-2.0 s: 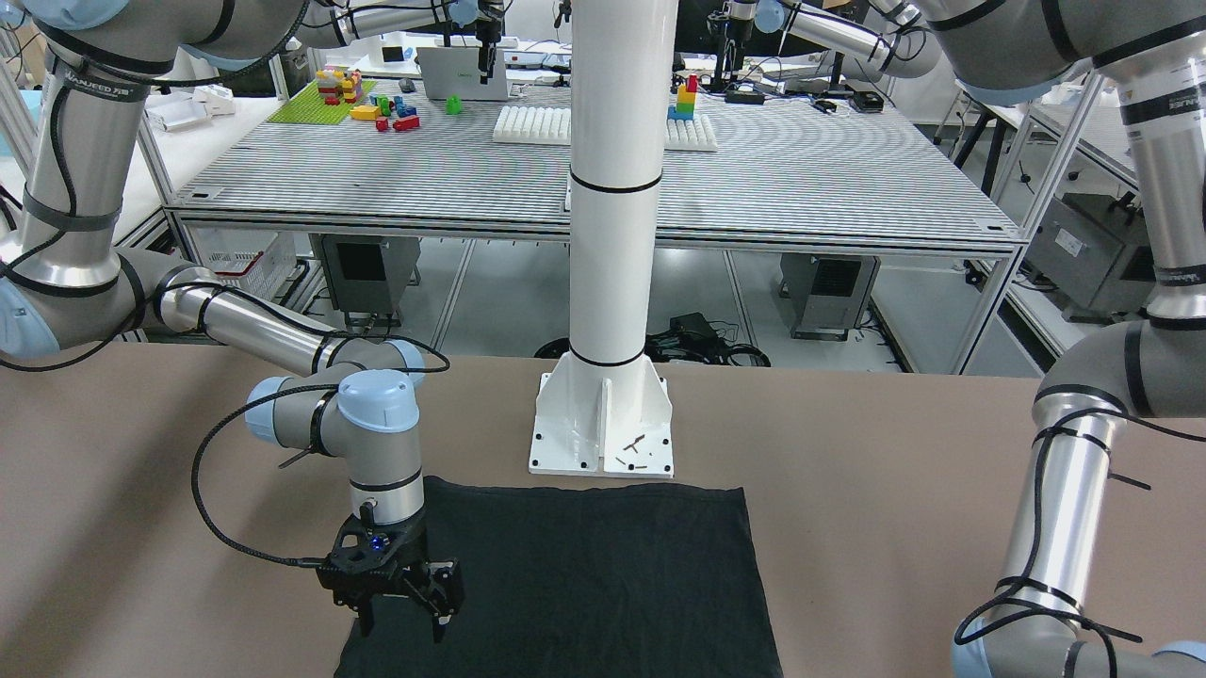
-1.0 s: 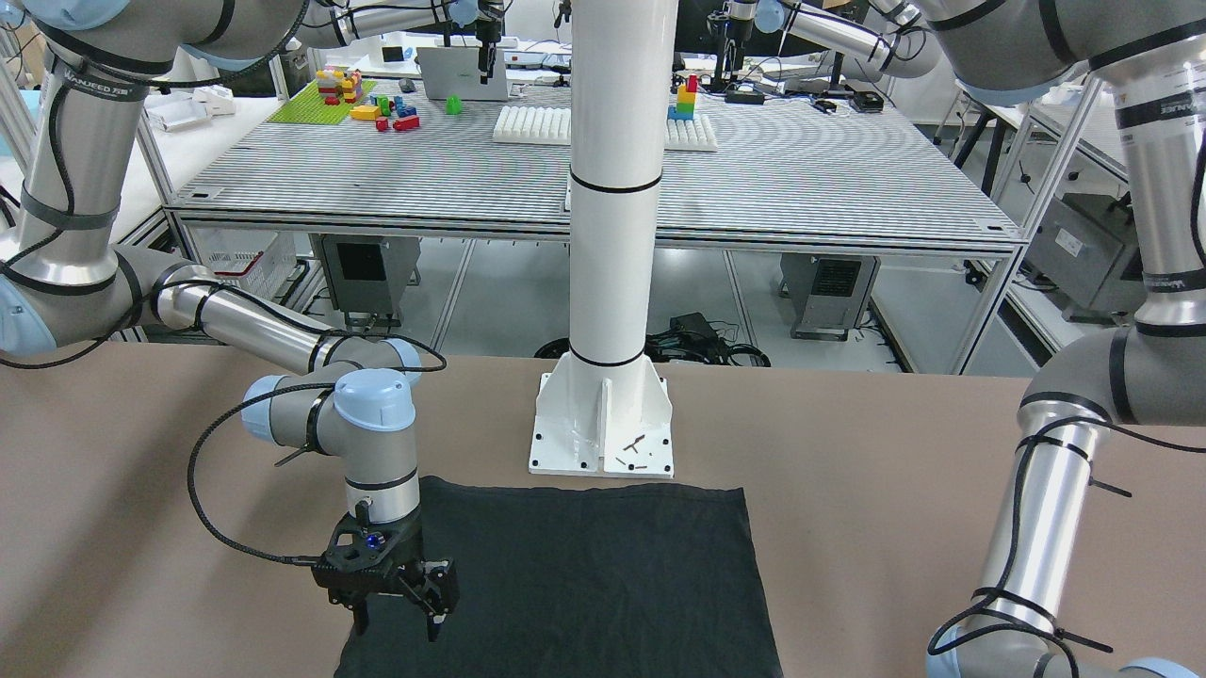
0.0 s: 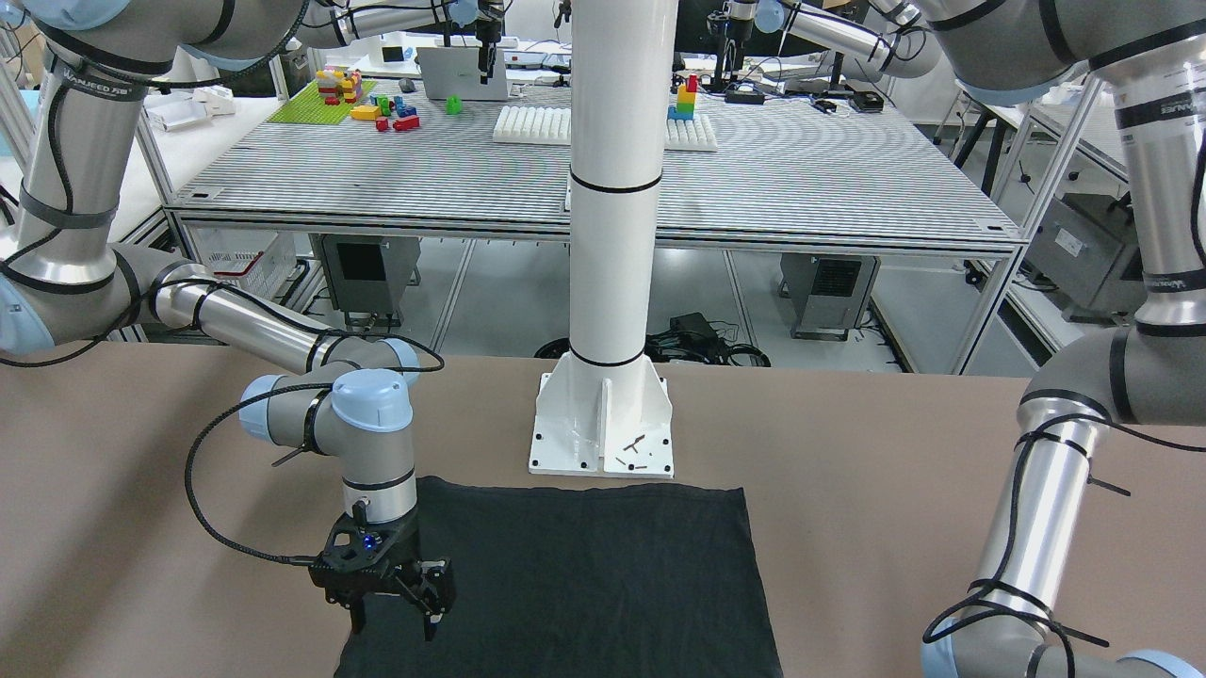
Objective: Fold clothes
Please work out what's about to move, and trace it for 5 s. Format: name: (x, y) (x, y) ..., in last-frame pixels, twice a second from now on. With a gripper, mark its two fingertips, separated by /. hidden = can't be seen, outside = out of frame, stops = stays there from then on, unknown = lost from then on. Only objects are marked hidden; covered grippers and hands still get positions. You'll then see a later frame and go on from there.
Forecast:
left gripper: (356, 633)/(428, 638) (357, 633)/(428, 639) (357, 633)/(429, 640) (358, 633)/(430, 640) (357, 634)/(429, 641) (356, 635)/(428, 642) (355, 635)/(427, 643) (354, 635)/(426, 644) (355, 634)/(426, 641) (356, 631)/(427, 637) (363, 606)/(432, 613)

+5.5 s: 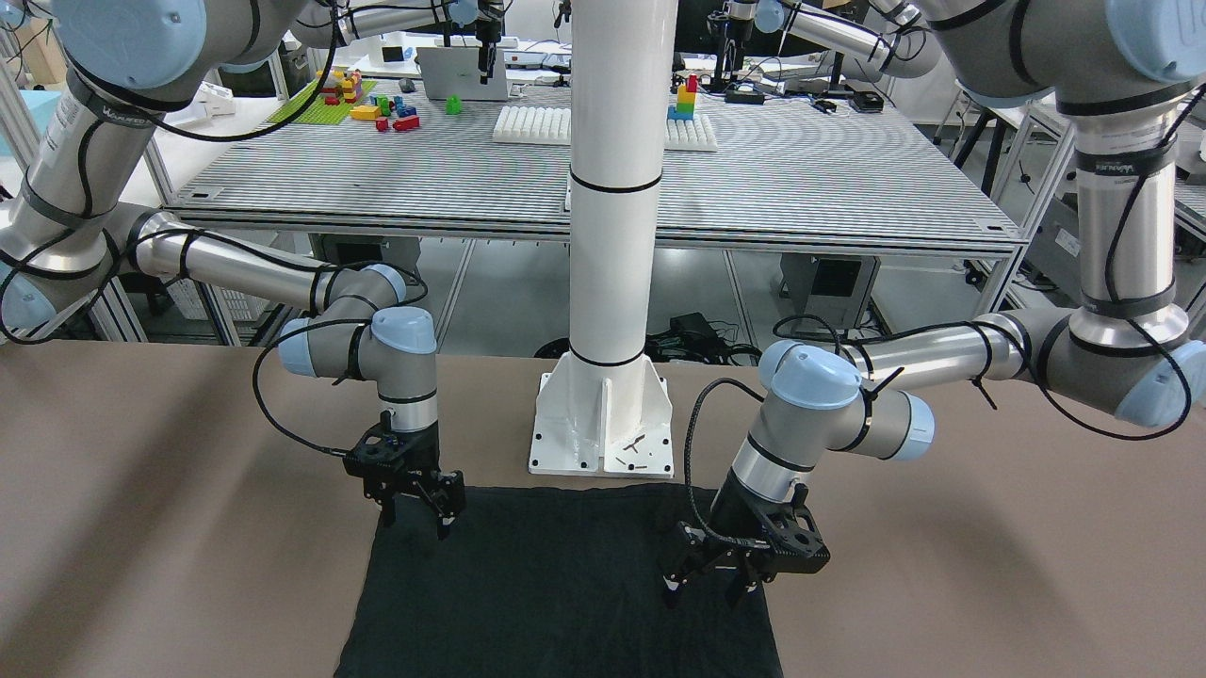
left gripper: (386, 525)/(443, 537) (375, 484)/(429, 491) (377, 478)/(417, 481) (384, 480)/(409, 481) (393, 482)/(402, 482) (402, 472)/(410, 472) (411, 462)/(418, 462) (414, 458)/(422, 458) stops
right gripper: (669, 601)/(733, 603) (672, 593)/(736, 595) (669, 588)/(732, 589) (667, 586)/(729, 588) (667, 586)/(729, 588) (696, 548)/(744, 547) (727, 507)/(759, 505) (742, 490)/(763, 487) (744, 491)/(759, 488) (746, 489)/(755, 487) (746, 476)/(754, 476)

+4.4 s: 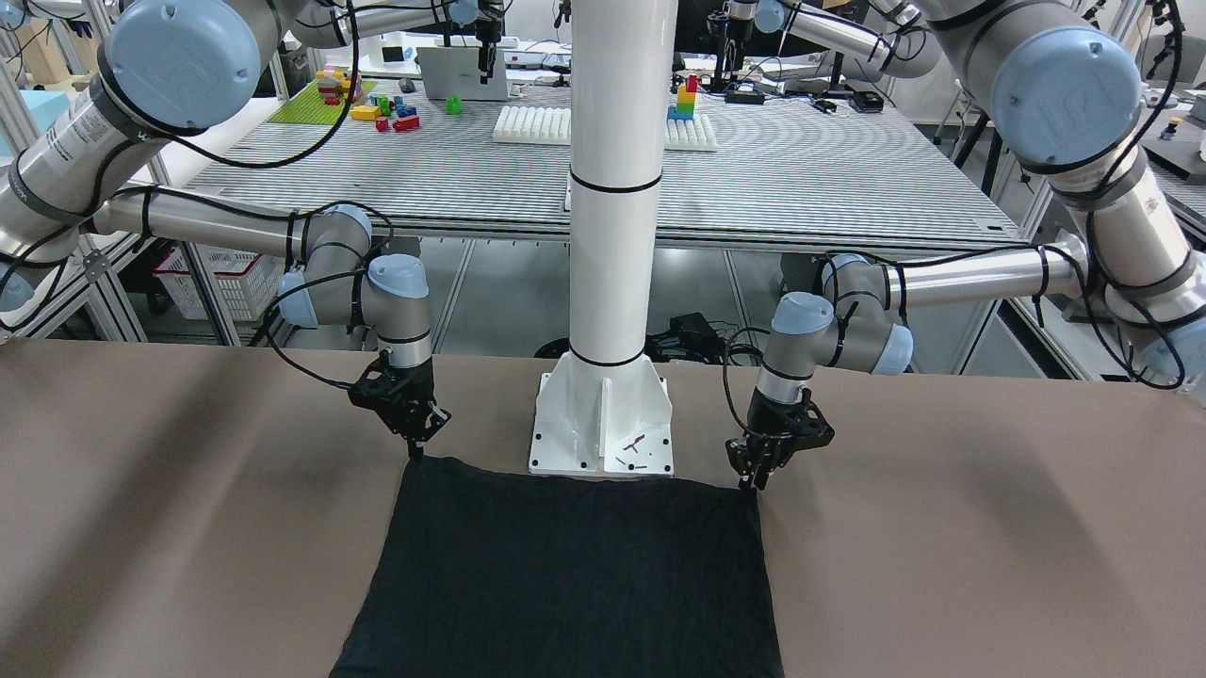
black cloth: (565, 580) (564, 578) (563, 578) (562, 600) (561, 622) (560, 644) (541, 660) (528, 670) hidden hidden hidden
left gripper: (413, 458)/(420, 458) (411, 452)/(418, 452) (405, 451)/(412, 451) (356, 501)/(365, 501) (308, 551)/(318, 551) (260, 600)/(272, 600) outside outside outside outside outside
right gripper: (746, 492)/(756, 490) (746, 479)/(755, 478) (748, 472)/(756, 472) (772, 528)/(780, 529) (796, 584)/(805, 585) (820, 640)/(829, 642) outside outside outside outside outside

